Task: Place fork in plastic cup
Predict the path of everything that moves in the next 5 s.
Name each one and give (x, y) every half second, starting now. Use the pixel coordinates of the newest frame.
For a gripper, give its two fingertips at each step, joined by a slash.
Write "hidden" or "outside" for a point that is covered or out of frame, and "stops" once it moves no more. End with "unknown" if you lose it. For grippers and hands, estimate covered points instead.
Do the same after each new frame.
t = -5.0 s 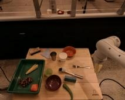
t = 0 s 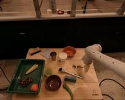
robot's right gripper: (85, 73)/(81, 61) (84, 73)/(80, 61) (83, 72)/(80, 61) (83, 72)/(79, 61) (82, 72)/(79, 61) (82, 72)/(79, 61) (82, 72)/(78, 62) (81, 72)/(78, 62) stops

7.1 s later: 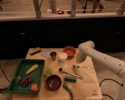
robot's right gripper: (77, 64)/(76, 63) (76, 66)/(74, 61) (79, 70)/(74, 60) (77, 68)/(74, 61) (76, 69)/(72, 61) (76, 70)/(72, 60) (77, 71)/(73, 60) (79, 71)/(75, 61) (80, 72)/(77, 62) (79, 68)/(78, 65) (79, 67)/(79, 66)

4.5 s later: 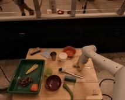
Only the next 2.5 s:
metal fork: (81, 67) (81, 66) (81, 66) (81, 65) (80, 64) (79, 63)
robot's right gripper: (79, 68)/(78, 65) (79, 67)/(79, 66) (79, 67)/(79, 67) (78, 67)/(78, 66) (78, 66)/(77, 65) (75, 64)/(75, 63)

